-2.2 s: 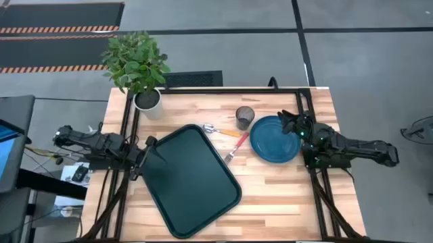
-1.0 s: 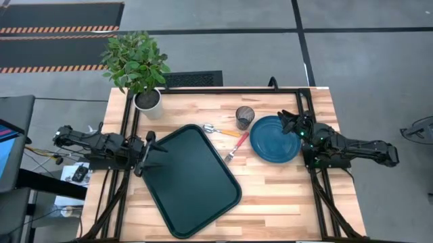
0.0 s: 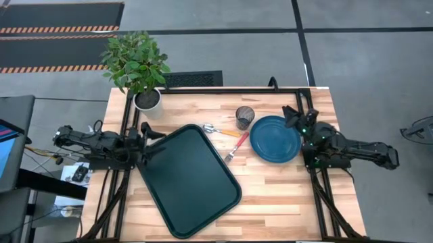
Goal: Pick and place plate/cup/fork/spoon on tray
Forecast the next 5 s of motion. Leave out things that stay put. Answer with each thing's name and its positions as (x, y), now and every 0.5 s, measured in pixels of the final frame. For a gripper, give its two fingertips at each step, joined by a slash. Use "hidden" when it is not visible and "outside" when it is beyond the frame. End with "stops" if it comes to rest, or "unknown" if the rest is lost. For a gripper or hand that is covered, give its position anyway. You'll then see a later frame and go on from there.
robot's left gripper: (166, 135)/(165, 147) (162, 128)/(162, 140) (152, 120)/(151, 131) (151, 115)/(150, 123) (156, 116)/(156, 126) (172, 116)/(177, 126) (184, 115)/(188, 123) (187, 115)/(192, 121) stops
robot's right gripper: (283, 106)/(287, 106) (283, 105)/(287, 105) (295, 98)/(296, 93) (279, 87)/(285, 80) (267, 83)/(275, 79) (263, 93)/(271, 89) (251, 102)/(258, 98) (248, 105)/(256, 102) (249, 111)/(257, 107) (248, 116)/(255, 113) (250, 113)/(251, 112)

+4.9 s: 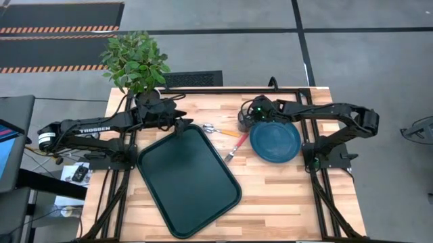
smoky transparent cup: (245, 119) (233, 113) (205, 119) (198, 134) (198, 142) (198, 142) (198, 143) (198, 143) (198, 142) (194, 137) (191, 133)
robot's left gripper: (187, 113)/(192, 120) (187, 114)/(193, 121) (184, 113)/(187, 121) (171, 110)/(177, 118) (173, 112)/(179, 119) (174, 112)/(180, 119) (180, 118)/(186, 126) (190, 126)/(195, 135) (190, 128)/(195, 136) (191, 129)/(192, 129) (187, 123)/(187, 123)
robot's right gripper: (250, 113)/(251, 113) (241, 106)/(241, 105) (208, 111)/(209, 111) (200, 129)/(200, 128) (199, 135)/(199, 134) (197, 137)/(200, 131) (204, 130)/(208, 121) (216, 132)/(220, 123) stops

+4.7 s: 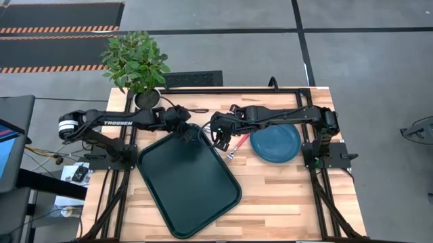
robot's left gripper: (189, 126)/(189, 126) (185, 121)/(186, 121) (182, 120)/(184, 122) (181, 118)/(187, 126) (184, 112)/(190, 120) (182, 110)/(188, 118) (191, 113)/(196, 123) (188, 116)/(191, 128) (174, 108)/(178, 119) (176, 107)/(180, 119) (181, 90)/(185, 106)
robot's right gripper: (217, 134)/(222, 125) (217, 134)/(222, 125) (217, 134)/(222, 125) (217, 134)/(222, 125) (225, 128)/(230, 118) (253, 130)/(261, 122) (259, 156)/(266, 149) (257, 157)/(262, 150) (257, 159)/(262, 152) (246, 158)/(251, 151) (222, 138)/(225, 126)

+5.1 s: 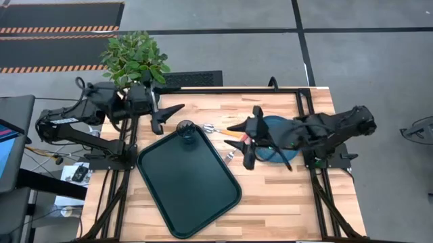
robot's left gripper: (181, 88)/(184, 104) (193, 89)/(196, 106) (195, 82)/(199, 99) (200, 84)/(203, 100) (197, 121)/(195, 135) (178, 144)/(177, 158) (172, 144)/(171, 156) (175, 137)/(176, 149) (174, 134)/(175, 145) (170, 132)/(172, 143) (170, 132)/(172, 143)
robot's right gripper: (224, 142)/(227, 129) (231, 142)/(236, 129) (231, 142)/(236, 130) (232, 154)/(237, 141) (247, 159)/(254, 150) (246, 157)/(253, 148) (254, 160)/(260, 152) (250, 161)/(256, 153) (248, 156)/(254, 147) (252, 158)/(258, 150) (254, 161)/(260, 153)

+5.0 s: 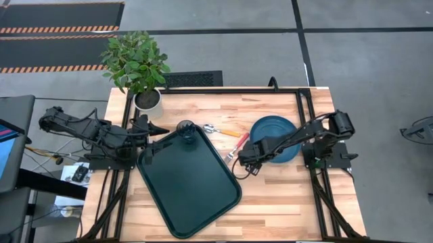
blue plate: (275, 139) (275, 136) (269, 135) (255, 131) (241, 141) (230, 162) (222, 177) (220, 180) (218, 182) (218, 182) (217, 185)
robot's left gripper: (170, 132)/(172, 143) (169, 129)/(172, 140) (168, 127)/(172, 138) (171, 129)/(175, 140) (177, 140)/(177, 153) (184, 158)/(180, 172) (192, 165)/(187, 178) (193, 165)/(187, 178) (197, 165)/(191, 178) (200, 168)/(195, 179) (198, 173)/(196, 177)
robot's right gripper: (254, 161)/(260, 153) (259, 156)/(261, 153) (256, 155)/(257, 154) (244, 150)/(244, 150) (237, 164)/(237, 163) (234, 190)/(234, 189) (227, 205)/(227, 204) stops

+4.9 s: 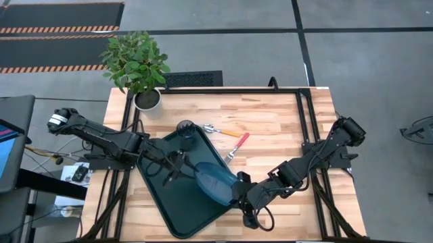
blue plate: (217, 184) (218, 191) (222, 189) (226, 179) (220, 178) (212, 175) (205, 164) (189, 175) (170, 173) (168, 167) (166, 163)
robot's left gripper: (198, 172)/(196, 177) (197, 174)/(197, 174) (199, 171)/(198, 174) (199, 171)/(194, 181) (198, 170)/(193, 180) (192, 180)/(191, 180) (188, 179)/(188, 179) (173, 193)/(173, 193) (161, 191)/(161, 191) (163, 189)/(163, 189) (166, 186)/(166, 186)
robot's right gripper: (227, 207)/(227, 206) (226, 208)/(226, 205) (227, 204)/(227, 204) (226, 203)/(226, 202) (221, 201)/(221, 200) (219, 199)/(219, 196) (224, 200)/(223, 187) (241, 194)/(240, 181) stops

